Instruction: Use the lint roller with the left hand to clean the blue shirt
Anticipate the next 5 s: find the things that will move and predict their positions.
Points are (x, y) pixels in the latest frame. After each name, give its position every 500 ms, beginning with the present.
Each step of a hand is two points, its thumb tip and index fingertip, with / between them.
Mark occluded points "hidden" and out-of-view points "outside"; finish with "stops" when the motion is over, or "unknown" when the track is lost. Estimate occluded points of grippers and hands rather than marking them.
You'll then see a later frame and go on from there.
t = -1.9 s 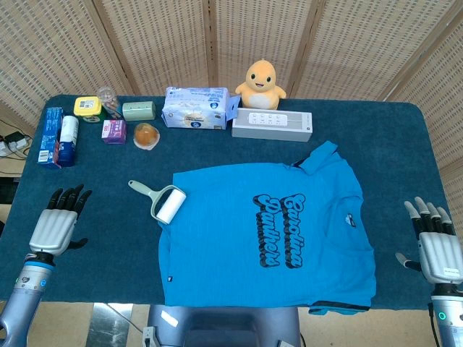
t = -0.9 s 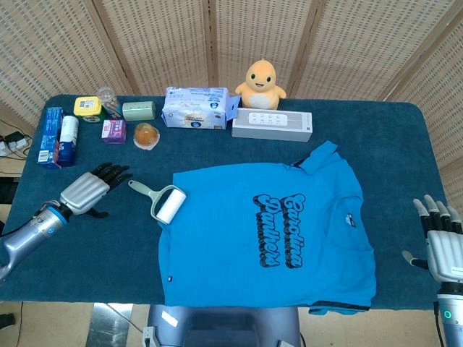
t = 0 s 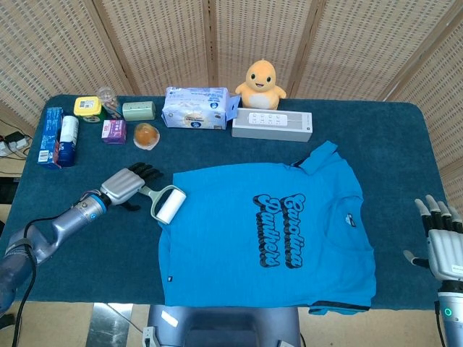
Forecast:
pale green lint roller: (162, 202) (162, 202) (162, 203) (161, 201) (161, 200) (164, 194) (166, 188) (161, 186) (159, 184) (158, 184) (155, 181)
left hand: (140, 207)/(163, 174) (149, 203)/(169, 176) (152, 203)/(167, 182) (151, 203)/(164, 187) (152, 202)/(167, 184) (154, 199)/(170, 180) (155, 195)/(170, 176) (151, 194)/(166, 174) (150, 194)/(163, 174) (148, 193)/(159, 174) (145, 191)/(154, 173)

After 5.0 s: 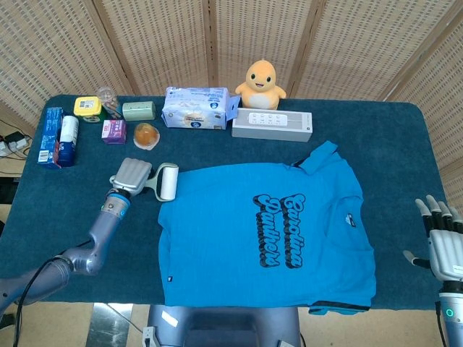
pale green lint roller: (155, 181) (168, 183) (192, 194) (204, 204) (200, 208) (203, 210) (214, 214) (227, 218) (243, 209) (254, 215) (250, 218)
left hand: (145, 191)/(154, 173) (158, 192)/(165, 175) (182, 203)/(188, 186) (194, 213)/(200, 196) (190, 216)/(196, 199) (192, 218)/(199, 202) (203, 221)/(210, 205) (216, 224)/(224, 208) (231, 215)/(239, 200) (242, 221)/(252, 205) (238, 223)/(247, 207)
right hand: (404, 252)/(417, 200) (405, 251)/(418, 200) (406, 250)/(419, 199) (408, 250)/(423, 198) (409, 249)/(425, 197) (410, 249)/(428, 196) (412, 247)/(430, 196) (412, 247)/(431, 195) (411, 247)/(430, 195) (414, 247)/(434, 195) (414, 247)/(434, 195)

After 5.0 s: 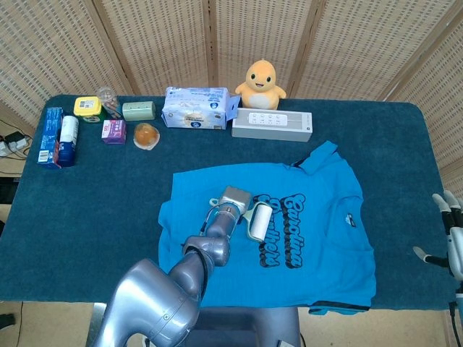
pale green lint roller: (250, 218) (231, 212) (212, 207) (192, 202) (192, 202) (205, 204) (219, 207) (231, 209) (226, 208) (222, 206) (228, 205)
left hand: (238, 223)/(247, 207) (220, 218)/(229, 202) (201, 213)/(209, 197) (181, 208)/(188, 193) (181, 207)/(188, 192) (194, 210)/(202, 194) (210, 213)/(219, 198) (221, 215)/(231, 200) (218, 214)/(228, 196) (215, 211)/(229, 181) (215, 200)/(235, 154)

